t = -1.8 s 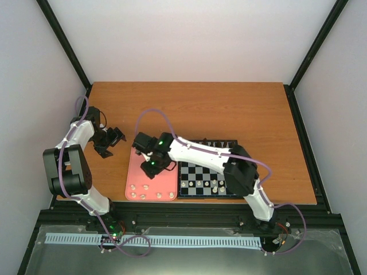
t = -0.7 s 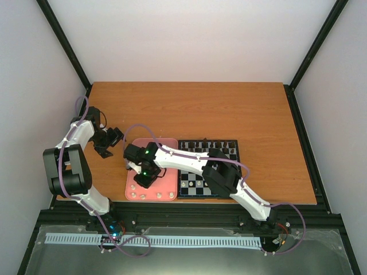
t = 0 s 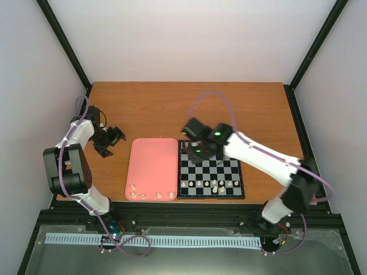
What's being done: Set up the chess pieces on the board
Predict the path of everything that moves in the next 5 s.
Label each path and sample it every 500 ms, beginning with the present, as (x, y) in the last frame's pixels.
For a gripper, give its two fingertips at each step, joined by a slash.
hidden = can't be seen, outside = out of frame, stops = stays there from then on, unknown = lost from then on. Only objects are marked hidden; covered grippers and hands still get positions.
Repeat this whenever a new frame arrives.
robot's right gripper: (195, 156)/(196, 156) (232, 186)/(232, 186) (230, 188)/(230, 188) (230, 189)/(230, 189) (231, 189)/(231, 189) (231, 187)/(231, 187) (229, 189)/(231, 189) (227, 186)/(233, 185) (187, 156)/(200, 152) (133, 173)/(143, 164) (129, 191)/(136, 183)

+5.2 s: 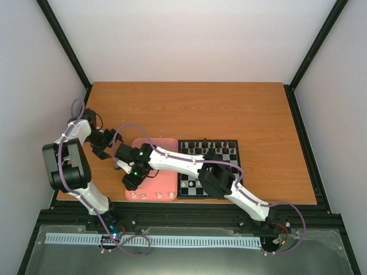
robot's right gripper: (129, 190)/(135, 182) (130, 188)/(135, 183) (134, 186)/(134, 185) (178, 154)/(179, 154) (236, 179)/(236, 179) (237, 189)/(238, 189) (236, 189)/(237, 189) (237, 188)/(239, 188) (236, 189)/(240, 189) (228, 173)/(240, 174) (168, 157)/(179, 151)

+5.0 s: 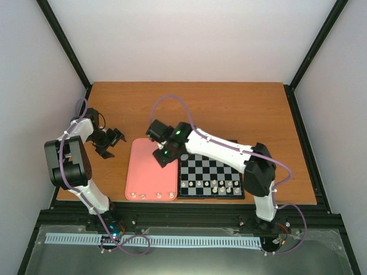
robot's right gripper: (160, 163)/(170, 156) (166, 189)/(175, 180) (158, 190)/(166, 181) (137, 196)/(143, 187) (129, 197)/(134, 190) (132, 197)/(134, 193) (134, 191)/(134, 191) (163, 175)/(163, 174) (182, 191)/(183, 190) stops

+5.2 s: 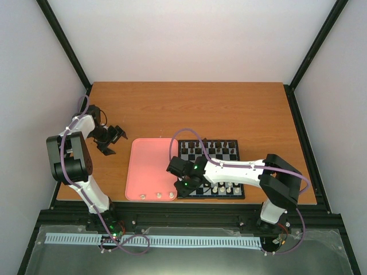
robot's right gripper: (184, 189)/(185, 188) (182, 190)/(185, 188) (173, 188)/(181, 181) (144, 195)/(150, 187) (139, 201)/(144, 193) (143, 198)/(143, 197) (148, 186)/(148, 186) (181, 177)/(181, 177) (195, 191)/(195, 191) stops

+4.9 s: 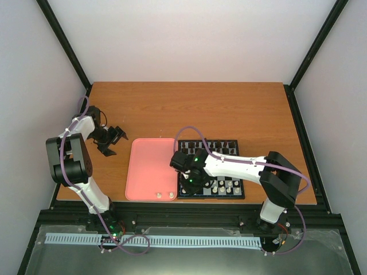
white chess piece: (159, 195) (159, 195) (159, 195) (159, 195) hidden hidden hidden hidden hidden (199, 190) (200, 191)
robot's right gripper: (193, 190)/(193, 189) (192, 191)/(195, 189) (183, 187)/(191, 181) (156, 188)/(164, 180) (155, 197)/(162, 188) (158, 194)/(160, 192) (159, 191)/(160, 190) (182, 172)/(183, 172) (200, 188)/(201, 187) stops

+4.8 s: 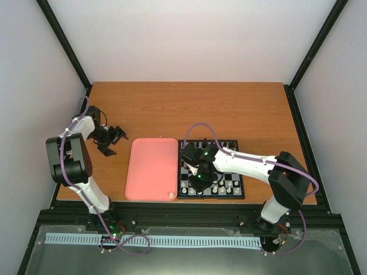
white chess piece: (171, 195) (171, 195) (171, 195) (171, 195) (171, 195) (171, 195) hidden hidden hidden hidden (207, 190)
robot's right gripper: (199, 189)/(200, 189) (200, 188)/(200, 188) (198, 189)/(201, 187) (188, 182)/(196, 177) (165, 195)/(174, 186) (167, 197)/(174, 190) (170, 195)/(171, 194) (178, 179)/(179, 179) (203, 186)/(204, 186) (206, 188)/(207, 187) (206, 189)/(207, 188)

